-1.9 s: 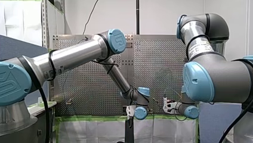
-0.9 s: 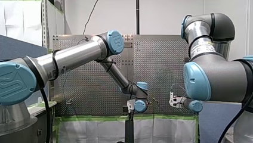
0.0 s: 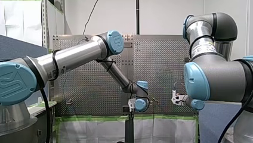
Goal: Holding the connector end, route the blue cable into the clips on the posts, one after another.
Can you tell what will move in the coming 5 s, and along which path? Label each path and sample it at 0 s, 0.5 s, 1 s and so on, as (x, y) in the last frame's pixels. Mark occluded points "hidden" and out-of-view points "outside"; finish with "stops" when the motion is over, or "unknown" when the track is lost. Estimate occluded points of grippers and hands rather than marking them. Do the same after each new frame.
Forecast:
robot's left gripper: (148, 101) (148, 99) (149, 100) (152, 100) (151, 100) (148, 99) (146, 101) (146, 98) (146, 99) (144, 97) (147, 98)

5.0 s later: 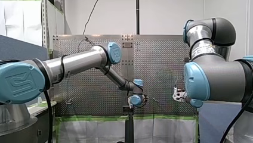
robot's left gripper: (147, 98) (143, 104) (142, 102) (139, 102) (139, 102) (140, 102) (145, 103) (147, 104) (147, 103) (149, 107) (152, 100)
robot's right gripper: (180, 93) (180, 95) (182, 93) (186, 92) (187, 91) (187, 96) (186, 96) stops

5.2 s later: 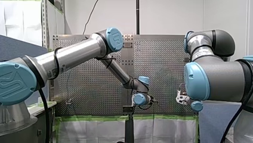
robot's left gripper: (153, 100) (154, 100) (153, 102) (153, 103) (152, 103) (150, 105) (147, 97) (142, 86) (138, 76) (134, 70) (131, 64)

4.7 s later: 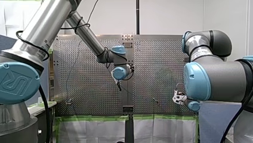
blue cable: (112, 73) (112, 73) (112, 73) (112, 73) (112, 73) (112, 73) (115, 69) stops
robot's left gripper: (133, 67) (129, 62) (125, 64) (119, 75) (111, 83) (105, 88) stops
robot's right gripper: (180, 96) (180, 96) (179, 96) (179, 96) (181, 93) (182, 86) (181, 73) (181, 71) stops

